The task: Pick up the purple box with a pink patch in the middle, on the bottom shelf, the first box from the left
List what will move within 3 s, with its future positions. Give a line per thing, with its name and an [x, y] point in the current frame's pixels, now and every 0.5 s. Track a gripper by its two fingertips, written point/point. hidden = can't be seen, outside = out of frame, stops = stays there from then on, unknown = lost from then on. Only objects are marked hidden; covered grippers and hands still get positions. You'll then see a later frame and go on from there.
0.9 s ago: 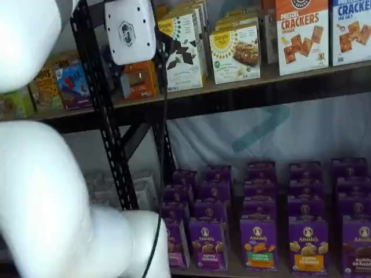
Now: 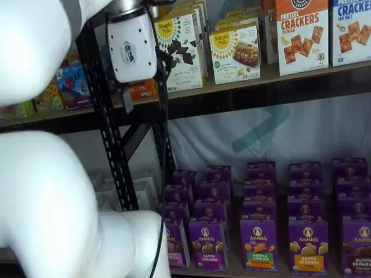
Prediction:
gripper: [130, 108]/[162, 105] [134, 139]/[164, 139] [143, 171]/[171, 171] [153, 198]/[180, 198] [160, 217]/[185, 217] [162, 231]/[186, 232] [161, 243]/[185, 244]

